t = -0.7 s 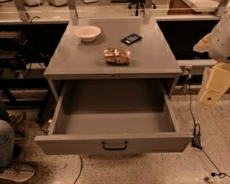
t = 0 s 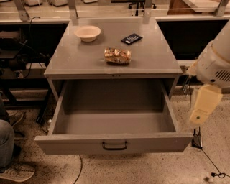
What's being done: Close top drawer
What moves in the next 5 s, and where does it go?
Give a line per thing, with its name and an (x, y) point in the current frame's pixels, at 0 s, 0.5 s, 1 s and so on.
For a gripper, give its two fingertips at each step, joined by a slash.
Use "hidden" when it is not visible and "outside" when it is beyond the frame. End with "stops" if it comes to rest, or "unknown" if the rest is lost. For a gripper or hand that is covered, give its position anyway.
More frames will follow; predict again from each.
gray drawer with black handle: (114, 119) (114, 119) (114, 119) (114, 119) (114, 119) (114, 116) (114, 109) (114, 103) (114, 100) (114, 98) (114, 92)
robot gripper with yellow fingers: (192, 126)/(187, 72) (178, 162)/(186, 114) (171, 178)/(181, 144) (171, 172)/(180, 149) (168, 167)/(177, 152) (163, 159)/(171, 150) (157, 146)/(164, 139) (151, 132)/(156, 128) (147, 123)/(150, 120) (144, 116)/(147, 114) (143, 110)/(146, 108)

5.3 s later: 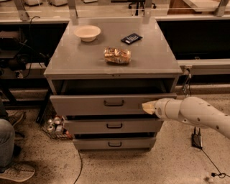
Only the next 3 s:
robot gripper with yellow fingers: (142, 106)/(145, 104) (145, 106)/(148, 104) (151, 110)/(153, 107) (148, 107)/(150, 104) (149, 107)/(151, 105) (151, 109)/(154, 107) (154, 111)/(157, 109)

